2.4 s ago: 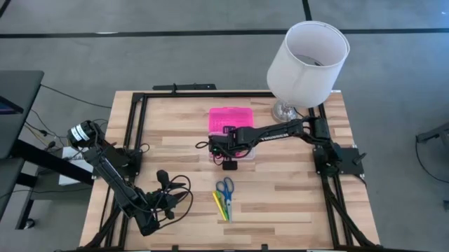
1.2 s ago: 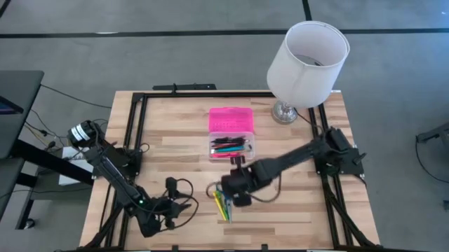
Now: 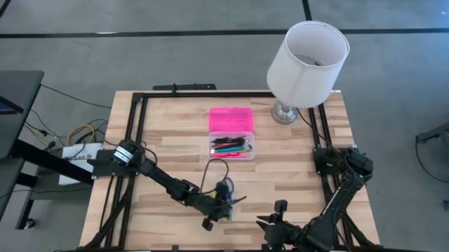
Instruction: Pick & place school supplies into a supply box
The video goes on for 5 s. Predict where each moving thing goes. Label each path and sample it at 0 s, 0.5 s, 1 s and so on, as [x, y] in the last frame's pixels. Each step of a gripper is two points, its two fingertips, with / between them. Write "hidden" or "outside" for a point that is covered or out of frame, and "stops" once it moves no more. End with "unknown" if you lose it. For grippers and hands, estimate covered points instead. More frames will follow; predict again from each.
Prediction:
yellow marker: [219, 206] [211, 208] [204, 210] [201, 212] [201, 211] [202, 211] [201, 205] hidden hidden hidden hidden
robot's left gripper: [233, 209]/[230, 216] [231, 207]/[229, 214] [210, 207]/[209, 214] [205, 202]/[206, 209] [206, 205]/[207, 213] [204, 205]/[204, 212] [201, 201]/[201, 203] stops

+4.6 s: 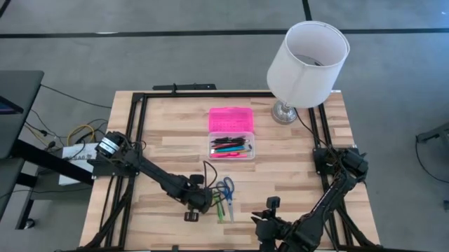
robot's left gripper: [198, 199]/[197, 202] [199, 199]/[198, 202] [198, 199]/[198, 201] [198, 199]/[198, 201] [197, 191]/[197, 193] [213, 168]/[212, 171] [231, 147]/[231, 150] [234, 140]/[235, 142] [232, 138]/[233, 141] [226, 139]/[226, 145] [214, 169]/[213, 175]
robot's right gripper: [252, 216]/[252, 213] [252, 216]/[252, 213] [252, 216]/[252, 213] [252, 216]/[252, 213] [252, 216]/[252, 213] [252, 216]/[252, 212] [251, 215]/[252, 212] [251, 215]/[252, 212] [251, 215]/[252, 212] [251, 216]/[252, 212] [245, 207]/[245, 204]

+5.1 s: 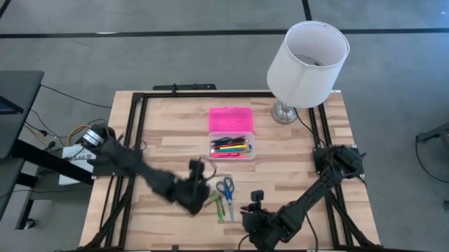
robot's left gripper: [208, 178]/[207, 183] [183, 188]/[184, 193] [177, 194]/[178, 199] [178, 192]/[180, 198] stops
robot's right gripper: [241, 210]/[241, 207] [220, 211]/[220, 207] [217, 202]/[217, 199] [215, 200]/[216, 197] [216, 199]/[217, 196] [214, 199]/[215, 196] [212, 200]/[213, 197] [212, 199]/[213, 197] [211, 201]/[211, 198] [208, 207]/[208, 204] [210, 216]/[210, 212]

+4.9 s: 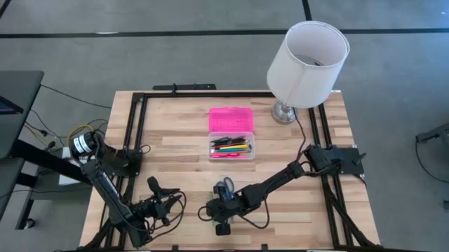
robot's right gripper: [208, 214]/[208, 211] [213, 219]/[213, 216] [209, 210]/[209, 207] [214, 203]/[215, 200] [219, 203]/[220, 200] [221, 205]/[220, 202] [224, 207]/[224, 205] [225, 207]/[224, 206] [223, 210]/[223, 208] [224, 212]/[224, 210] [226, 213]/[226, 210]

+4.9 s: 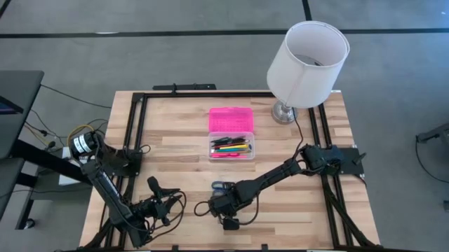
robot's right gripper: [226, 213]/[226, 210] [226, 211]/[226, 210] [226, 211]/[226, 210] [226, 212]/[226, 210] [226, 212]/[226, 210] [227, 214]/[227, 213] [225, 220]/[225, 219] [226, 203]/[226, 202] [227, 165]/[227, 164] [228, 146]/[228, 146] [228, 147]/[228, 146]

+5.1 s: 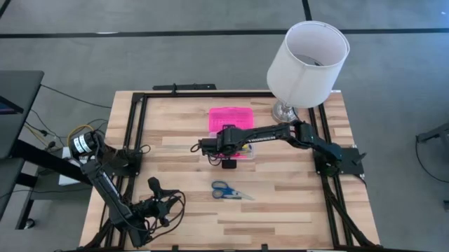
blue-handled scissors: [229, 192] [229, 192] [229, 192] [229, 192] [229, 192] [229, 191] [227, 189] [225, 186] [220, 185] [210, 186] [195, 188]
robot's left gripper: [179, 191]/[180, 196] [179, 191]/[181, 196] [179, 190]/[181, 196] [182, 186]/[184, 192] [192, 182]/[194, 187] [216, 193]/[216, 199] [222, 189]/[222, 194] [214, 183]/[215, 188] [205, 184]/[206, 189] [190, 187]/[192, 191] [178, 189]/[180, 194]
robot's right gripper: [229, 147]/[229, 146] [229, 148]/[230, 143] [231, 159]/[231, 153] [240, 199]/[239, 192] [251, 207]/[252, 201] [265, 208]/[267, 203] [264, 209]/[266, 204] [263, 208]/[265, 203] [263, 208]/[265, 203] [263, 207]/[265, 202] [257, 204]/[260, 199]

